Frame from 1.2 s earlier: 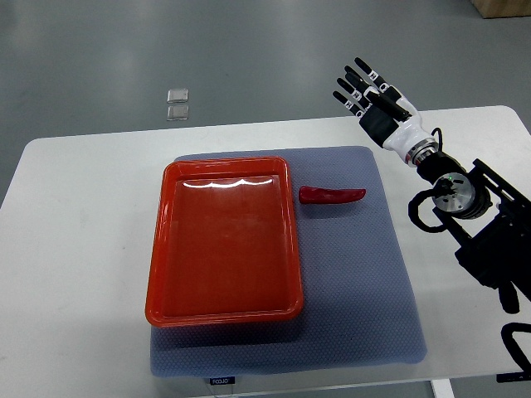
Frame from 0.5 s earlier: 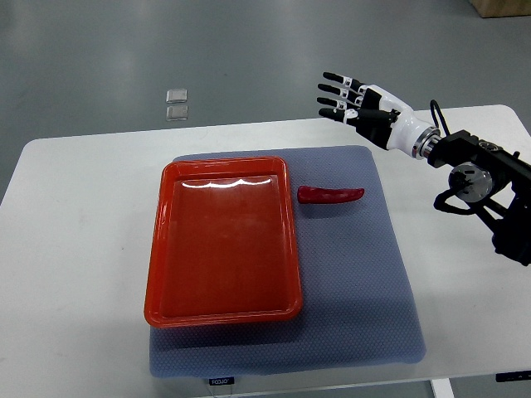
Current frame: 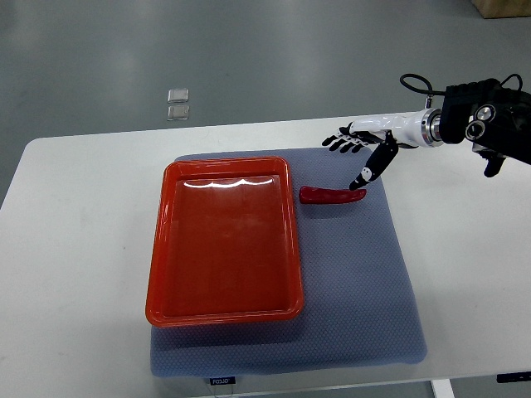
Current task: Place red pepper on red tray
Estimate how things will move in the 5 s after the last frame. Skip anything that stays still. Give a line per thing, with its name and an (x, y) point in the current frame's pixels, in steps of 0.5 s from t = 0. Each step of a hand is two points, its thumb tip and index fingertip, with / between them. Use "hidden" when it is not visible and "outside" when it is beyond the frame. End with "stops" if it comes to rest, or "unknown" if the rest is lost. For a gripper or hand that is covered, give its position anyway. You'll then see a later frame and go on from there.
red pepper: (331, 195) (331, 195) (331, 195) (331, 195) (331, 199) (344, 173) (301, 133) (220, 167) (222, 197) (229, 208) (233, 220)
black and white robot hand: (351, 188)/(323, 144) (339, 199)/(315, 154) (331, 208)/(309, 169) (329, 212)/(309, 180) (328, 212)/(313, 191) (342, 184)/(328, 165) (301, 145)/(286, 124) (221, 178)/(205, 159) (222, 208)/(207, 189) (228, 219)/(214, 200) (232, 225)/(209, 201)

